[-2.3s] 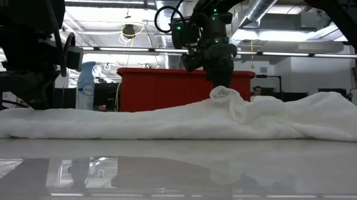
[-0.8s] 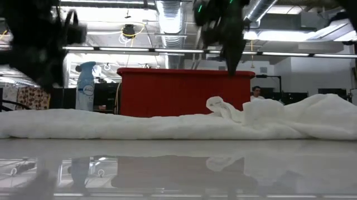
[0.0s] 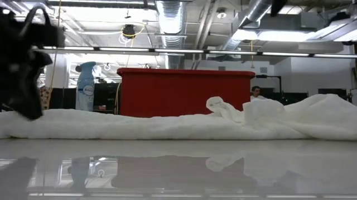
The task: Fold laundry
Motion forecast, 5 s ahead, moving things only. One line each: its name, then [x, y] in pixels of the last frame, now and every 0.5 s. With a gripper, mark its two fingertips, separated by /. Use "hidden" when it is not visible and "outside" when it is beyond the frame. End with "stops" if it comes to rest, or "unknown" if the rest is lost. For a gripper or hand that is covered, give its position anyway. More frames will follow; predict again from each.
robot's left gripper: [39, 117]/[36, 119] [21, 132]/[21, 133] [18, 132]/[17, 133] [17, 133]/[16, 134] [18, 132]/[17, 133] [18, 132]/[17, 133] [18, 132]/[17, 133] [18, 132]/[17, 132] [18, 130]/[17, 130] [18, 129]/[18, 130] [16, 125]/[15, 126]
robot's right gripper: [277, 10]/[274, 18] [356, 56]/[349, 58] outside outside [337, 106]/[342, 108] [342, 107]/[342, 108] [328, 94]/[328, 94] [318, 98]/[318, 98] [308, 101]/[309, 101] [315, 102]/[319, 100] [320, 98]/[323, 95]

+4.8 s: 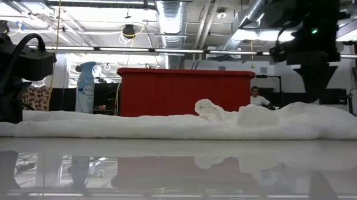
white towel: [189, 124] [189, 124] [189, 124] [187, 125] [187, 126] [187, 126] [187, 126] [188, 125] [190, 123] [194, 119] [193, 119]
robot's left gripper: [15, 128]/[14, 129] [43, 110]/[42, 110] [115, 102]/[115, 102] [100, 131]/[100, 131] [95, 138]/[95, 138] [100, 133]/[100, 134] [98, 134]/[98, 135] [96, 134]/[97, 136] [95, 135]/[95, 137] [87, 139]/[86, 142] [85, 141]/[84, 144]
robot's right gripper: [316, 101]/[320, 98] [319, 96]/[323, 95] [334, 111]/[334, 110] outside outside [294, 77]/[285, 80] [265, 115]/[254, 111] [260, 115]/[260, 115] [265, 92]/[264, 92] [292, 77]/[292, 77] [286, 88]/[286, 88]

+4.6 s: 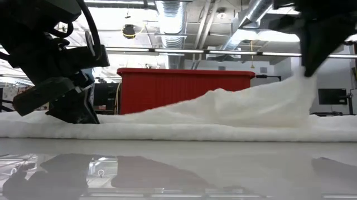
white towel: [195, 118] [192, 119] [189, 121] [187, 122] [187, 122] [187, 122] [186, 123] [187, 123] [185, 124] [182, 126] [182, 126]
robot's left gripper: [87, 140]/[86, 142] [82, 143]/[81, 146] [89, 107]/[87, 107] [155, 55]/[155, 54] [200, 64]/[199, 67] [206, 102]/[199, 112] [203, 103]/[200, 109] [194, 112]/[193, 115] stops
robot's right gripper: [306, 75]/[306, 75] [288, 89]/[288, 89] [284, 87]/[283, 87] [282, 87]/[281, 87] [277, 85]/[276, 85] [274, 85]/[274, 85] [274, 86]/[274, 86] [298, 90]/[295, 90] [320, 89]/[310, 87] [316, 97]/[318, 100] [300, 92]/[319, 102]

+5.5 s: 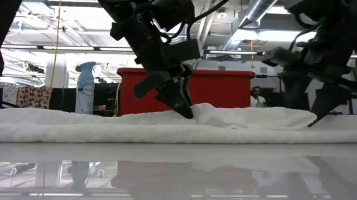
robot's left gripper: [194, 114]/[193, 116] [194, 114]/[193, 116] [194, 114]/[193, 116] [194, 115]/[193, 116] [194, 115]/[192, 117] [193, 116]/[191, 118] [194, 115]/[193, 116] [188, 117]/[183, 123] [191, 112]/[185, 121] [213, 80]/[205, 83] [219, 74]/[203, 81]
robot's right gripper: [287, 116]/[310, 125] [275, 116]/[290, 123] [272, 111]/[274, 112] [273, 109]/[275, 110] [270, 107]/[278, 108] [272, 108]/[290, 111] [269, 112]/[284, 115] [267, 111]/[282, 114] [268, 123]/[284, 126] [272, 124]/[287, 126] [273, 125]/[288, 127]

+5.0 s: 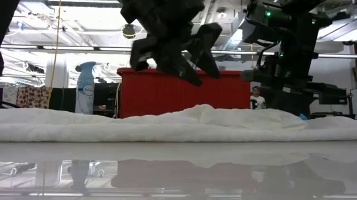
robot's left gripper: [218, 75]/[203, 82] [221, 109]/[207, 120] [219, 109]/[209, 116] [207, 116]/[206, 117] [209, 113]/[195, 123] [219, 106]/[206, 117] [217, 112]/[205, 123] [213, 121]/[207, 127] [218, 105]/[218, 106] [209, 108]/[209, 108] [213, 110]/[210, 112]

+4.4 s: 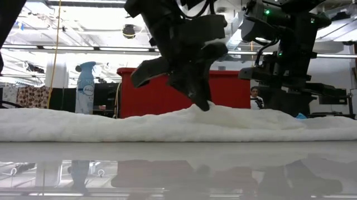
robot's left gripper: [210, 107]/[209, 108] [212, 111]/[209, 112] [215, 97]/[204, 100] outside outside outside outside [129, 11]/[129, 11] [123, 17]/[123, 17] [118, 33]/[118, 33] [118, 31]/[118, 31]
robot's right gripper: [270, 125]/[285, 127] [272, 125]/[287, 127] [272, 125]/[287, 127] [266, 120]/[280, 123] [250, 79]/[262, 86] [229, 75]/[234, 82] [242, 131]/[248, 134] [230, 102]/[235, 107] [197, 85]/[201, 90] [184, 126]/[189, 130] [182, 90]/[186, 95]

